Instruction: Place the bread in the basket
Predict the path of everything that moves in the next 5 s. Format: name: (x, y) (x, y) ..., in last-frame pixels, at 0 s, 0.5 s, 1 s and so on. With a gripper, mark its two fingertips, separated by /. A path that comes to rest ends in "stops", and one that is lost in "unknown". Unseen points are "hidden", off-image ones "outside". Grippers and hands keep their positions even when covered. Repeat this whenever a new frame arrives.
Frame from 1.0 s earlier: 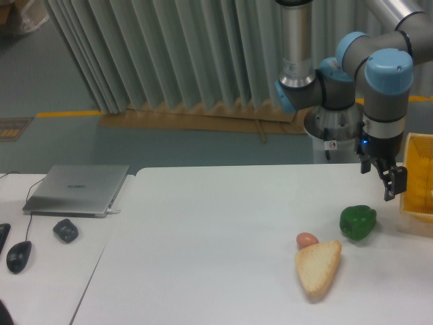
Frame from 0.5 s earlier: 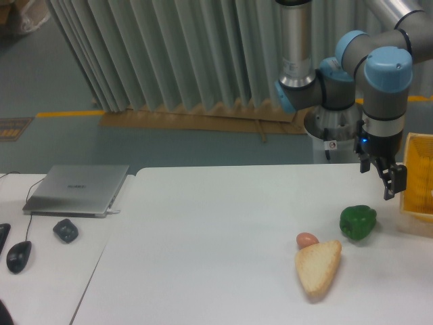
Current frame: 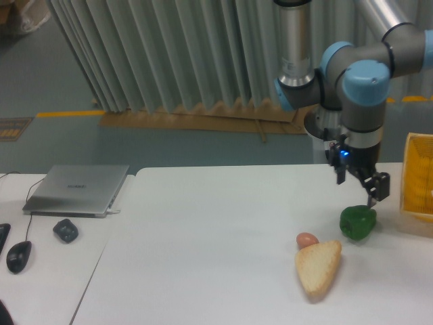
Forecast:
triangular bread slice: (318, 267) (318, 267) (318, 267) (318, 267) (318, 267) (317, 267) (315, 264) (321, 245) (345, 222) (383, 201) hidden
gripper: (362, 206)/(334, 184) (336, 225)/(303, 211) (334, 239)/(301, 228) (324, 254)/(293, 240) (324, 261)/(293, 245) (318, 260)/(300, 251) (311, 254)/(308, 253) (313, 240)/(310, 238) (337, 212)/(334, 210) (382, 194)/(379, 191) outside

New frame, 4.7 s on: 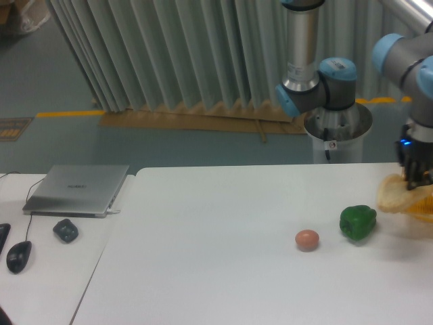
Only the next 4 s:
gripper: (408, 189)/(405, 185) outside outside outside outside outside outside (418, 194)/(401, 166) (359, 195)/(343, 169)

